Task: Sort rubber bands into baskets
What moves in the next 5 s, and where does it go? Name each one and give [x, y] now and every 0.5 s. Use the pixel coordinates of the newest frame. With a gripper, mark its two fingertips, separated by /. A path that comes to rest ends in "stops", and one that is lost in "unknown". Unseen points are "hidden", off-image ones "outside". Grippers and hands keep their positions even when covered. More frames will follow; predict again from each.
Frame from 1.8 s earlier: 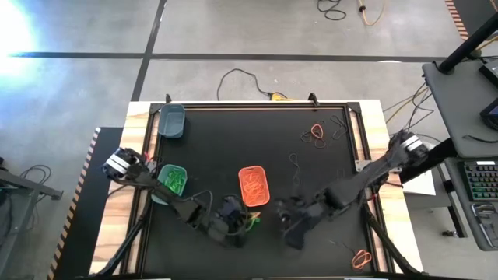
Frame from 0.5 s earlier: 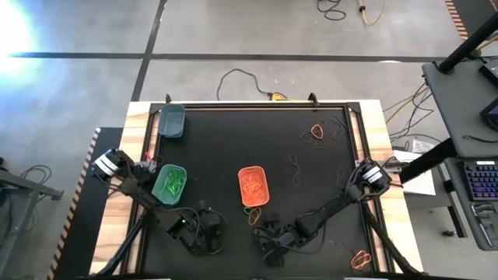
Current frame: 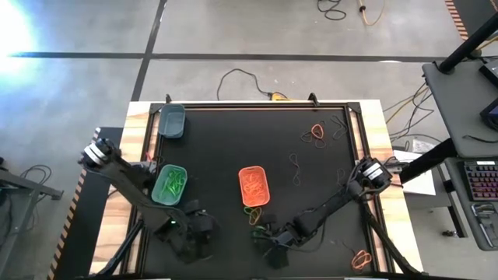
green rubber band: [258, 232] [231, 230] [232, 235] [235, 238] [236, 237] [222, 229] hidden hidden hidden hidden [174, 182]
left gripper: [210, 224]/[211, 236] [198, 237]/[198, 250] [214, 239]/[214, 250] [229, 241]/[230, 250] [231, 243]/[232, 246] [218, 232]/[219, 234] [192, 198]/[193, 200] [180, 180]/[180, 186] [188, 191]/[189, 199] [203, 211]/[205, 220] [219, 227]/[224, 237]
right gripper: [258, 233]/[258, 230] [230, 233]/[230, 231] [233, 238]/[233, 236] [239, 243]/[240, 240] [243, 247]/[245, 238] [250, 242]/[251, 231] [262, 234]/[264, 223] [274, 231]/[275, 220] [277, 232]/[277, 221] [275, 233]/[275, 222] [273, 235]/[274, 224]

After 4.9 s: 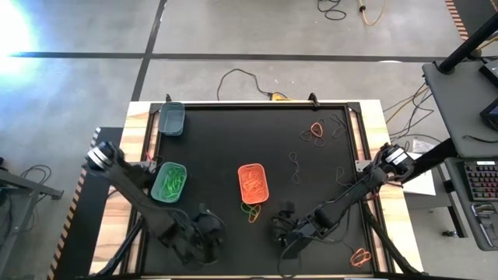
orange rubber band: [254, 213] [254, 213] [256, 213] [256, 213] [255, 222] hidden hidden [254, 184] stops
green rubber band: [248, 208] [248, 208] [249, 208] [249, 208] hidden [244, 219] [244, 219] hidden hidden hidden hidden
left gripper: [215, 227]/[219, 237] [237, 228]/[244, 235] [247, 224]/[255, 229] [251, 221]/[254, 224] [251, 223]/[252, 225] [253, 193]/[253, 195] [253, 181]/[251, 191] [242, 205]/[240, 216] [240, 216]/[240, 224] [241, 222]/[242, 225] [221, 209]/[222, 212]
right gripper: [273, 234]/[274, 223] [274, 237]/[275, 226] [282, 243]/[284, 232] [298, 238]/[299, 227] [311, 241]/[311, 230] [306, 244]/[307, 233] [304, 244]/[304, 233] [302, 241]/[302, 230] [300, 238]/[301, 227] [298, 235]/[299, 224] [297, 234]/[299, 223]

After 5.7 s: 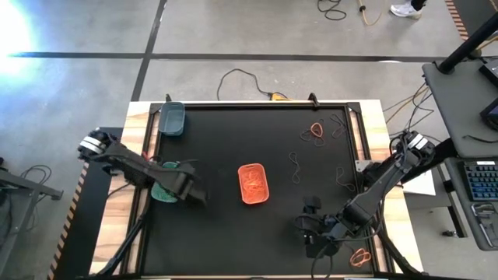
black rubber band: [348, 246] hidden hidden hidden hidden hidden hidden [248, 135] [245, 135] [244, 135] hidden
left gripper: [187, 185]/[187, 187] [184, 187]/[186, 194] [181, 190]/[185, 201] [181, 188]/[187, 200] [181, 184]/[187, 194] [178, 173]/[183, 184] [174, 158]/[178, 168] [178, 152]/[182, 161] [196, 146]/[201, 155] [216, 140]/[221, 149] [236, 137]/[238, 146]
right gripper: [296, 234]/[298, 223] [306, 240]/[307, 229] [315, 245]/[316, 234] [327, 249]/[326, 240] [335, 248]/[334, 243] [320, 231]/[320, 229] [281, 190]/[281, 187] [254, 131]/[254, 129] [250, 131]/[250, 129] [250, 131]/[250, 128] [258, 133]/[258, 130]

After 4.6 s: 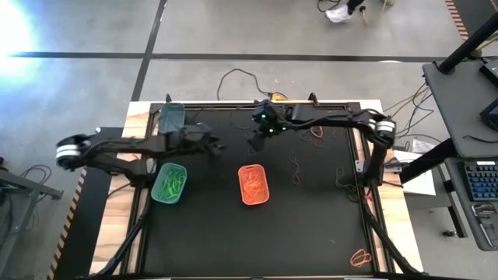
black rubber band: [245, 135] hidden hidden hidden hidden hidden hidden hidden [171, 126] [171, 126] hidden
left gripper: [221, 138]/[226, 147] [239, 137]/[241, 146] [251, 137]/[251, 143] [251, 138]/[251, 140] [243, 136]/[243, 138] [222, 131]/[223, 133] [197, 126]/[198, 128] [177, 122]/[178, 124] [174, 120]/[180, 124] [177, 115]/[186, 121] [193, 124]/[197, 132]
right gripper: [252, 130]/[252, 128] [259, 133]/[259, 131] [264, 136]/[264, 133] [265, 137]/[265, 133] [266, 140]/[265, 132] [269, 143]/[266, 133] [273, 145]/[270, 135] [279, 145]/[277, 135] [286, 149]/[284, 138] [293, 157]/[290, 146] [296, 163]/[293, 154]

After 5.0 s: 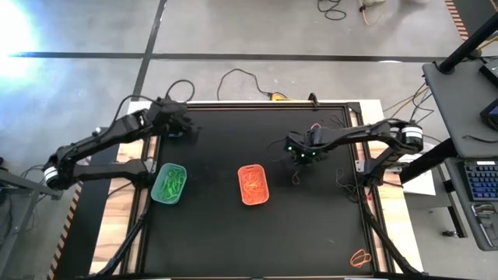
black rubber band: [295, 169] [295, 169] [292, 162] [262, 148] [251, 143] [247, 145] [247, 145] [247, 145] [247, 145] [243, 141] [221, 131]
left gripper: [193, 124]/[197, 132] [193, 127]/[201, 137] [193, 124]/[201, 135] [193, 122]/[199, 135] [203, 127]/[207, 140] [224, 133]/[226, 146] [239, 135]/[237, 145] [240, 137]/[240, 142] [240, 137]/[241, 140] [233, 133]/[234, 135] [212, 124]/[214, 126]
right gripper: [296, 163]/[293, 154] [295, 161]/[294, 159] [288, 153]/[287, 151] [258, 143]/[257, 140] [248, 138]/[247, 132] [260, 137]/[257, 127] [272, 143]/[269, 133] [275, 149]/[272, 139] [276, 152]/[274, 142] stops

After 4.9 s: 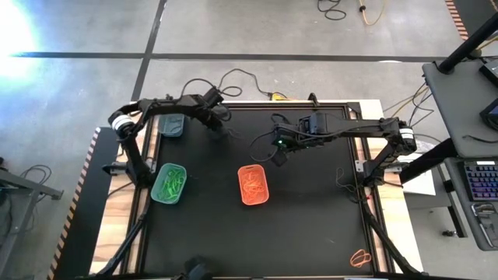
black rubber band: [231, 133] [181, 121] [175, 121] stops
left gripper: [220, 127]/[222, 128] [181, 115]/[183, 117] [177, 117]/[179, 118] [173, 118]/[176, 120] [172, 116]/[178, 119] [171, 114]/[180, 118] [178, 101]/[184, 110] [187, 108]/[193, 116] [190, 111]/[196, 117] [192, 111]/[198, 117] [197, 109]/[202, 115]
right gripper: [276, 153]/[274, 143] [276, 153]/[274, 143] [276, 153]/[274, 143] [276, 154]/[274, 143] [276, 155]/[274, 145] [276, 157]/[274, 147] [280, 148]/[277, 138] [296, 138]/[292, 129] [303, 137]/[300, 129] [307, 137]/[305, 132] [308, 136]/[307, 133]

